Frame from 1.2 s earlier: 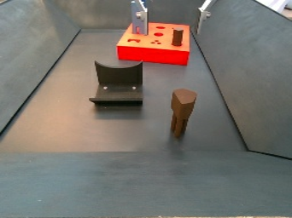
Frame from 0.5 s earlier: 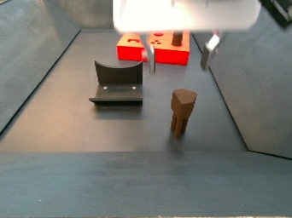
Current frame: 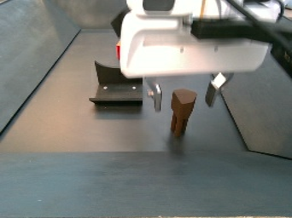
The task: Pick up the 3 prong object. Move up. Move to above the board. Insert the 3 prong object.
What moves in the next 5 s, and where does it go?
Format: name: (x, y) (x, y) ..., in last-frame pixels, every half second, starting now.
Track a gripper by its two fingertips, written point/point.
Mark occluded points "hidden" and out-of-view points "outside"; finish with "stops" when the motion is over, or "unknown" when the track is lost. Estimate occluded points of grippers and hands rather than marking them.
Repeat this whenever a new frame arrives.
brown three prong object: (182, 111) (182, 111) (183, 110) (183, 109) (186, 100) (193, 81) (207, 58) (221, 25) (222, 2) (202, 0) hidden
gripper: (161, 107)/(205, 104) (162, 116)/(203, 111) (175, 115)/(194, 113) (176, 111)/(194, 110) (178, 102)/(197, 100) (184, 87)/(204, 85) (199, 62)/(221, 60) (216, 25)/(240, 24) outside outside outside

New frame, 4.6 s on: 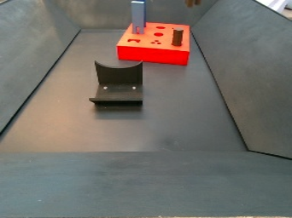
brown three prong object: (198, 0) hidden hidden hidden hidden hidden (156, 0) (156, 6) (156, 16) (156, 22) (156, 24)
gripper: outside outside outside outside outside outside outside outside (152, 12)/(162, 14) (152, 20)/(162, 22) (152, 22)/(161, 24)

